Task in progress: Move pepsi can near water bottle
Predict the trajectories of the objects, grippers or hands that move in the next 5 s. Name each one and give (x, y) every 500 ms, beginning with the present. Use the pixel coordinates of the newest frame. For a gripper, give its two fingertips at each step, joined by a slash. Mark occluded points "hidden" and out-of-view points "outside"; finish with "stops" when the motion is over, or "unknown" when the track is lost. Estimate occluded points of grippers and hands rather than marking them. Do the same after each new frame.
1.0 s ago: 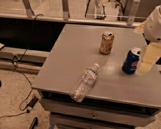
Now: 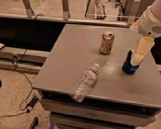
blue Pepsi can: (132, 61) (132, 61) (132, 61) (132, 58) (131, 55) (130, 54) (128, 52) (124, 57) (120, 63) (116, 66) (112, 68)
robot gripper: (135, 63)/(131, 28) (135, 64)/(132, 32) (136, 66)/(134, 36) (134, 61)/(133, 43) (133, 58)/(132, 44) (132, 57)/(131, 42) (132, 55)/(130, 39) (128, 61)/(125, 44) (125, 67)/(121, 48) (120, 71)/(115, 51) (116, 73)/(111, 53)

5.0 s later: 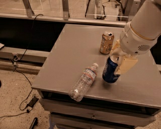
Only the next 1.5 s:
blue Pepsi can: (112, 68) (110, 70) (108, 72) (108, 74)
robot gripper: (116, 73)/(111, 53) (114, 75)/(108, 56) (112, 77)/(107, 58) (115, 83)/(106, 52)

